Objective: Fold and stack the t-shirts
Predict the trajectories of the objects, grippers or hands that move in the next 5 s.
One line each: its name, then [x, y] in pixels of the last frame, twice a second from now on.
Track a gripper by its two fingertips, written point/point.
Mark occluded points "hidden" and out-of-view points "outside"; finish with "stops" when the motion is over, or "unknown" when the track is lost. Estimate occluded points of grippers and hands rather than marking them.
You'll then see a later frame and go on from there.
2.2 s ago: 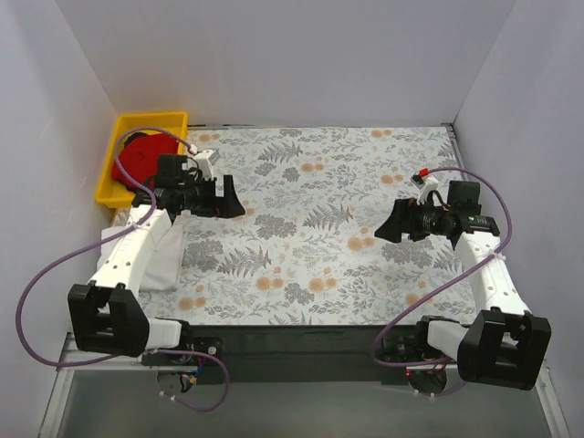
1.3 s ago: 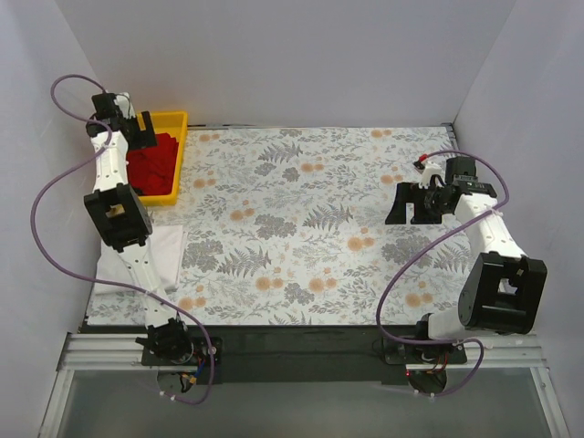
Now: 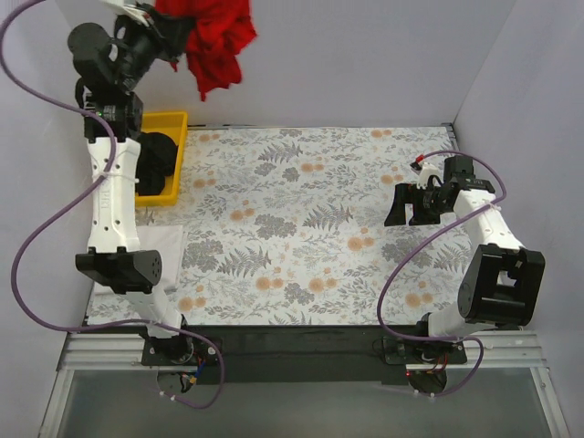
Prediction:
red t-shirt: [208, 35] [282, 178] [286, 220] [286, 220] [286, 220] [294, 216] [308, 221] [311, 241] stops
robot's left gripper: [187, 17]/[190, 18] [235, 165]/[254, 170] [230, 235]/[243, 241] [226, 263]/[241, 270] [233, 255]/[247, 263] [239, 250]/[240, 251] [219, 255]/[221, 257] [217, 262]/[221, 271] [222, 264]/[226, 272] stops
robot's right gripper: [386, 223]/[409, 223] [389, 218]/[412, 214] [338, 227]/[351, 212] [293, 226]/[303, 211] [283, 233]/[288, 224] [342, 188]/[342, 188] [413, 235]/[413, 235] [413, 231]/[421, 224] [367, 248]/[369, 244] [368, 241]/[372, 237] [366, 242]/[371, 237]

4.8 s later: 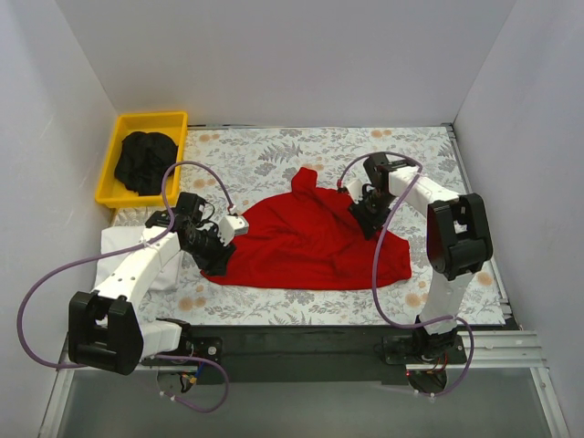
red t-shirt: [310, 243] [310, 243] [310, 238] [311, 239] [312, 238] [318, 233] [317, 191] [356, 148] [368, 191] [324, 252] [312, 253]
robot's left gripper: [221, 266]/[226, 274] [220, 265]/[225, 273] [217, 267]/[222, 274] [214, 278]/[214, 288] [214, 274]/[212, 284] [214, 274]/[214, 276] [231, 157]/[232, 158] [192, 116]/[195, 118] [137, 94]/[141, 96] [222, 167]/[223, 168] [231, 178]/[232, 179]
robot's right gripper: [366, 239]/[372, 233] [367, 240]/[367, 240] [397, 240]/[397, 240] [400, 249]/[400, 249] [398, 247]/[398, 247] [396, 243]/[396, 243] [431, 122]/[431, 122] [536, 75]/[536, 75] outside [419, 142]/[419, 142] [383, 142]/[383, 142]

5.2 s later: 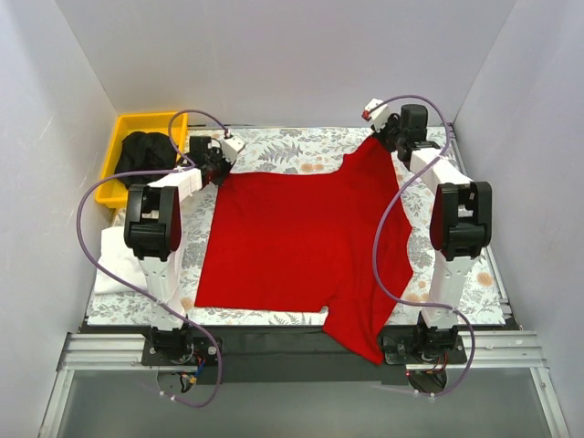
robot's left gripper: [227, 174]/[228, 175] [211, 167]/[220, 172] [219, 199]/[227, 202] [215, 232]/[223, 234] [215, 191]/[230, 197] [218, 164]/[237, 169] [217, 166]/[236, 171] [214, 164]/[234, 169] [218, 167]/[228, 170] [218, 165]/[224, 170] [223, 174]/[224, 175]
robot's right gripper: [381, 135]/[381, 135] [390, 134]/[400, 126] [399, 194]/[400, 193] [411, 209]/[411, 209] [398, 176]/[412, 167] [375, 162]/[389, 155] [369, 159]/[380, 154] [368, 166]/[378, 162] [371, 165]/[371, 165] stops

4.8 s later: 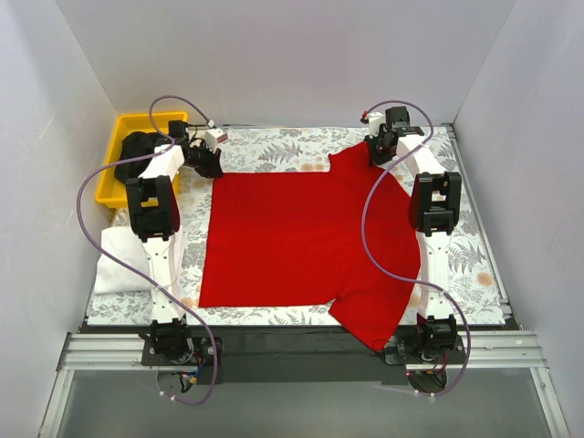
red t-shirt: [317, 241] [318, 240] [319, 240] [319, 243] [319, 251] [319, 254] stops
robot's left gripper: [223, 174]/[224, 175] [225, 175]/[225, 176] [221, 173]/[222, 174] [216, 177]/[217, 179] [215, 187]/[216, 189] [216, 202]/[216, 203] [215, 211]/[215, 212] [214, 209]/[214, 210] [214, 219]/[215, 220] [214, 205]/[218, 217] [311, 176]/[317, 185]
robot's right gripper: [372, 164]/[372, 164] [376, 154]/[376, 154] [378, 159]/[378, 159] [383, 165]/[383, 165] [384, 186]/[384, 186] [386, 202]/[386, 202] [388, 202]/[388, 202] [389, 206]/[389, 206] [389, 212]/[389, 212] [386, 219]/[391, 216] [398, 198]/[404, 197]

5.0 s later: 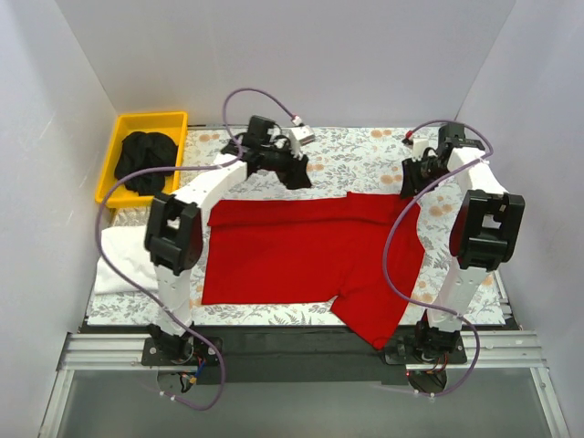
robot's left gripper: [305, 175]/[311, 185] [337, 189]/[347, 193] [341, 184]/[351, 188] [344, 184]/[354, 188] [346, 197]/[354, 200] [348, 198]/[351, 200] [346, 194]/[354, 198] [351, 194]/[352, 195] [347, 202]/[348, 203] [342, 204]/[344, 206] [335, 214]/[337, 216]
robot's right gripper: [400, 198]/[405, 196] [390, 201]/[397, 201] [391, 202]/[399, 203] [392, 202]/[393, 202] [391, 201]/[391, 201] [391, 199]/[391, 199] [391, 201]/[391, 201] [390, 201]/[390, 201] [391, 213]/[391, 213] [388, 229]/[388, 229] [393, 245]/[393, 244]

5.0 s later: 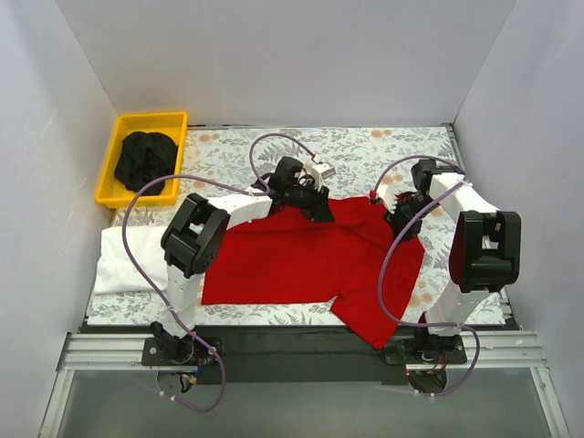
red t-shirt: [319, 257] [319, 257] [319, 257] [319, 257] [319, 257] [319, 258] [319, 258] [319, 257] [316, 246] [310, 215] [310, 215]
robot's left gripper: [332, 217]/[335, 220] [347, 202]/[353, 208] [357, 213]/[364, 219] [360, 222]/[362, 224] [352, 233]/[352, 234] [341, 241]/[341, 247] [330, 221]/[333, 230] [245, 224]/[254, 227] [225, 211]/[233, 212] [227, 191]/[238, 193] [201, 195]/[226, 210]
robot's right gripper: [395, 243]/[396, 240] [394, 236]/[396, 231] [389, 219]/[392, 218] [387, 222]/[389, 221] [392, 226]/[395, 226] [392, 228]/[395, 228] [380, 230]/[382, 229] [395, 238]/[397, 236] [390, 220]/[393, 218] [382, 185]/[390, 177] [379, 260]/[386, 235]

